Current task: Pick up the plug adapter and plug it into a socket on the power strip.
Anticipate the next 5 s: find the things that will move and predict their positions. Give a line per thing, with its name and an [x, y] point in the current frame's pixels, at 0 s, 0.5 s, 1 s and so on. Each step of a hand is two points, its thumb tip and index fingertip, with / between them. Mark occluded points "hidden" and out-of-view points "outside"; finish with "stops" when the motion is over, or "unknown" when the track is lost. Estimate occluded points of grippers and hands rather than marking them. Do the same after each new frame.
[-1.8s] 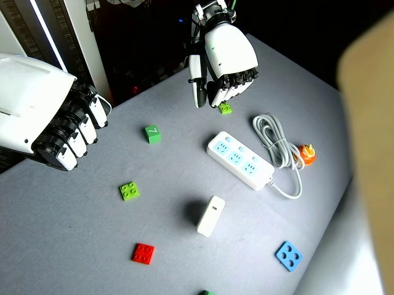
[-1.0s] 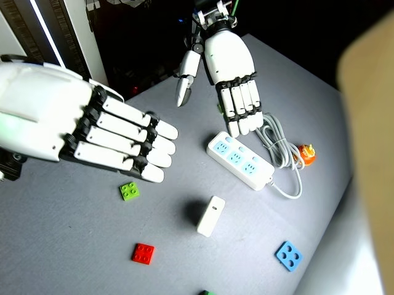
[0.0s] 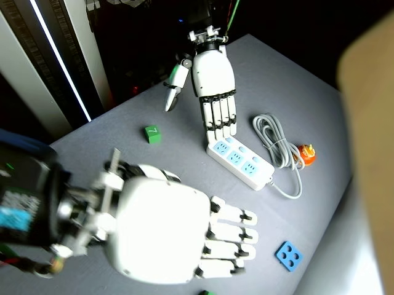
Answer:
left robot hand: [179, 182]/[256, 220] [192, 198]/[262, 220] [192, 202]/[253, 223] [196, 204]/[252, 223] [199, 206]/[252, 223] [201, 205]/[253, 222] [202, 205]/[254, 221] [203, 205]/[247, 220] [202, 207]/[234, 218] [201, 208]/[220, 216] [207, 201]/[228, 208]
right robot hand: [167, 111]/[212, 144] [169, 115]/[214, 145] [171, 120]/[214, 148] stops

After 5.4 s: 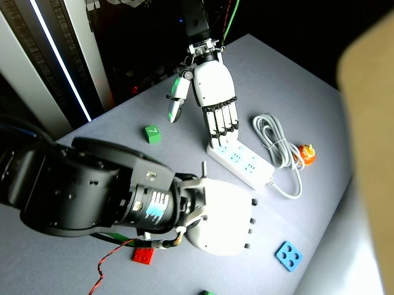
white plug adapter: hidden [233, 204] [253, 186] [258, 167] [257, 164] [256, 165] [255, 166] [254, 167] [254, 167] [256, 164] [259, 161]
left robot hand: [212, 195]/[234, 202] [227, 192]/[249, 197] [243, 175]/[267, 179] [249, 159]/[273, 162] [248, 156]/[271, 159] [247, 157]/[270, 160] [246, 158]/[269, 161] [246, 159]/[268, 162] [246, 159]/[268, 162] [247, 157]/[270, 160] [249, 154]/[273, 157]

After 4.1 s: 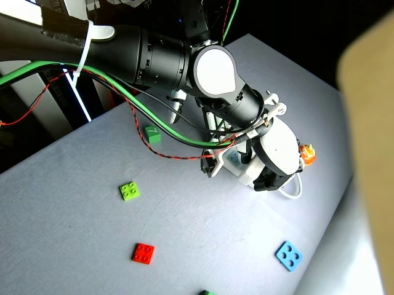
white plug adapter: [254, 167] [257, 164] [259, 161] [260, 159] [257, 162] [253, 165] stops
left robot hand: [246, 159]/[268, 162] [248, 156]/[271, 159] [250, 154]/[273, 157] [251, 152]/[275, 155] [247, 154]/[271, 158] [243, 158]/[267, 161] [243, 158]/[268, 161] [242, 158]/[269, 162] [242, 158]/[271, 163] [238, 158]/[275, 163] [234, 155]/[280, 158]

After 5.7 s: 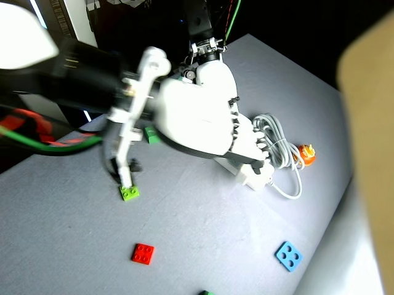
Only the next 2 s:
left robot hand: [202, 134]/[262, 135] [148, 136]/[206, 163] [116, 151]/[162, 177] [107, 139]/[129, 179] [98, 136]/[106, 172]
right robot hand: [173, 123]/[217, 147] [183, 121]/[220, 136] [196, 113]/[230, 120] [204, 104]/[232, 108] [190, 101]/[217, 106]

